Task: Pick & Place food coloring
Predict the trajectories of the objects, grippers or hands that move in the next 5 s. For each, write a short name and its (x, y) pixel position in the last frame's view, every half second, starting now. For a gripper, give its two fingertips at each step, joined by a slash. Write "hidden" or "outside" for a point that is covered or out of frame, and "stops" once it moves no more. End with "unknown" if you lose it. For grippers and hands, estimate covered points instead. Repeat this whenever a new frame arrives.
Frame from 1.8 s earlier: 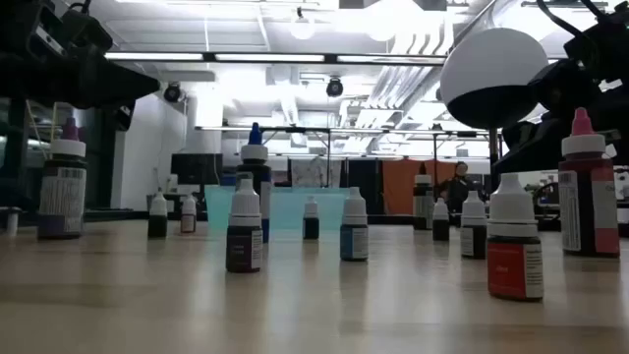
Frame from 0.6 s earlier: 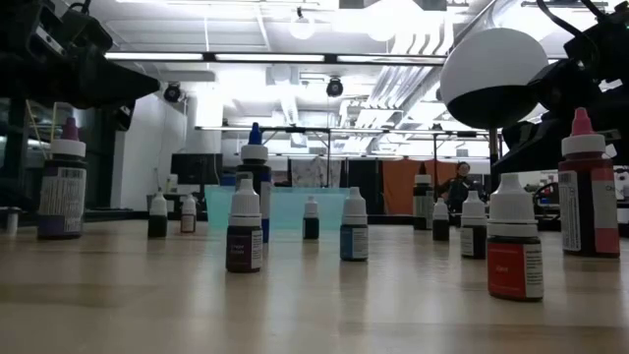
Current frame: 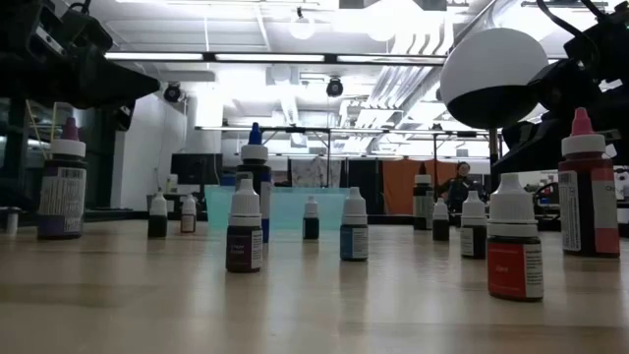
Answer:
left gripper: (157, 87)/(160, 84) (157, 87)/(160, 84) (157, 87)/(160, 84) (157, 87)/(160, 84) (159, 43)/(162, 41) outside outside outside outside (81, 34)/(105, 21) (29, 44)/(70, 61)

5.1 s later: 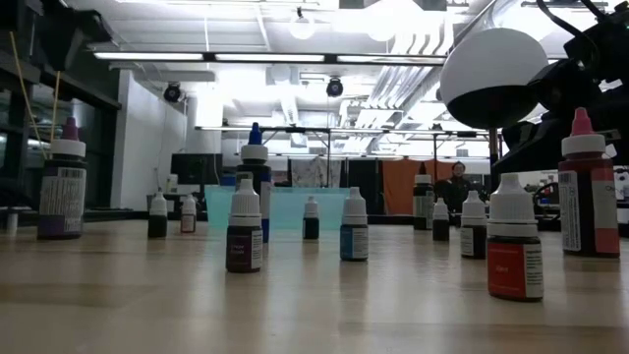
large purple-capped food coloring bottle: (64, 185) (64, 185) (64, 185) (64, 185) (64, 185) (64, 185) (74, 159) (91, 116) (110, 71) (195, 62) (277, 86)
left gripper: (18, 47)/(62, 71) (27, 74)/(89, 92) (28, 120)/(92, 134) (40, 139)/(96, 148) (45, 147)/(97, 154) (48, 153)/(94, 156) (61, 129)/(100, 130) (82, 84)/(111, 83) (103, 37)/(127, 36) (186, 31)/(201, 30) (274, 68)/(280, 67)

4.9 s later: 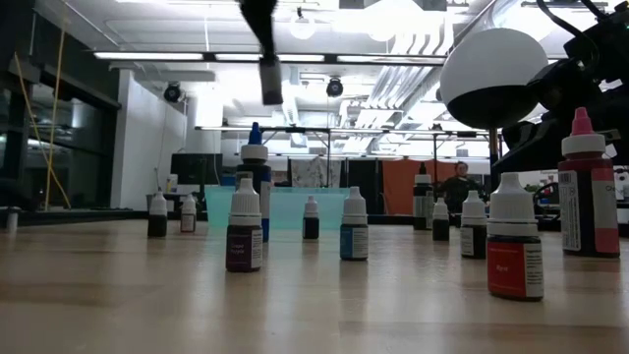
large purple-capped food coloring bottle: (270, 78) (303, 121) (303, 130) (317, 168) (326, 188) (331, 195) stops
left gripper: (267, 59)/(273, 57) (300, 106)/(307, 105) (299, 116)/(306, 114) (314, 152)/(321, 151) (324, 171)/(331, 170) (330, 178)/(336, 177) (335, 181)/(333, 179) (339, 183)/(330, 181) (336, 176)/(325, 171) (361, 132)/(352, 133) (401, 119)/(391, 127)

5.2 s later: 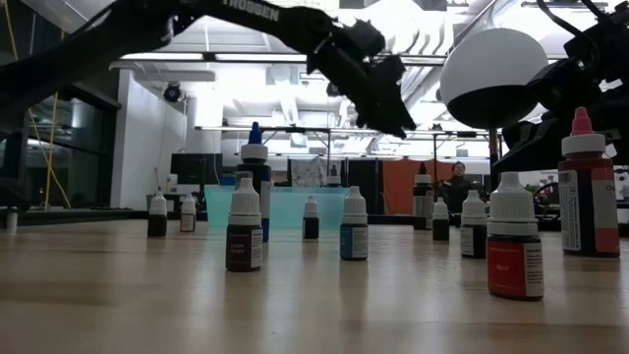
large dark-green-capped food coloring bottle: (423, 200) (423, 200) (423, 200) (423, 200) (423, 200) (423, 200) (421, 192) (412, 155) (384, 126) (347, 118) (316, 135)
left gripper: (416, 128)/(404, 138) (424, 157)/(409, 163) (429, 171)/(415, 174) (430, 176)/(416, 179) (429, 178)/(417, 180) (428, 181)/(419, 182) (426, 176)/(418, 176) (416, 140)/(409, 140) (390, 109)/(383, 109) (355, 100)/(348, 100) (321, 117)/(314, 117)

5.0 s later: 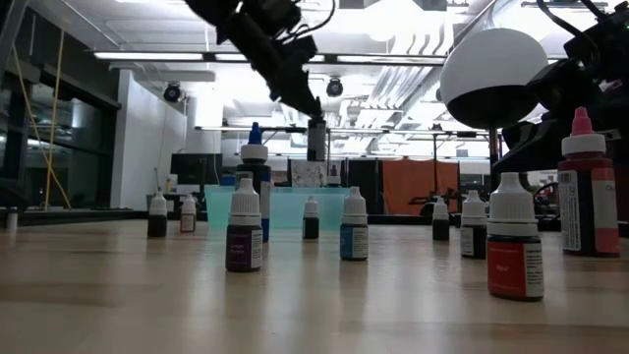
large dark-green-capped food coloring bottle: (316, 135) (317, 169) (327, 189) (331, 195) (334, 197) stops
left gripper: (321, 117)/(314, 117) (321, 150)/(314, 150) (333, 169)/(325, 169) (336, 178)/(329, 178) (340, 181)/(329, 181) (343, 181)/(329, 181) (343, 174)/(326, 174) (332, 134)/(317, 137) (335, 64)/(301, 76) (336, 18)/(291, 35) (329, 0)/(287, 17)

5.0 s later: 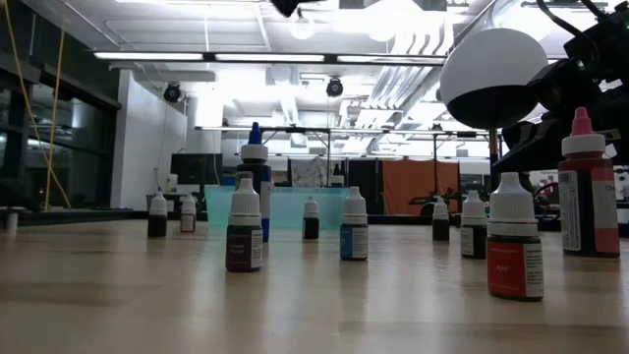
large pink-capped food coloring bottle: (588, 191) (588, 191) (588, 191) (588, 191) (588, 191) (591, 191) (591, 191) (591, 191) (591, 191) (580, 160) (548, 12)
left gripper: (329, 0)/(287, 17) (349, 0)/(293, 8) (462, 25)/(384, 45) (576, 97)/(496, 113) (574, 145)/(550, 152) (597, 139)/(572, 150) (607, 141)/(578, 150) (612, 143)/(582, 149) (603, 145)/(584, 149) (590, 114)/(573, 118) outside

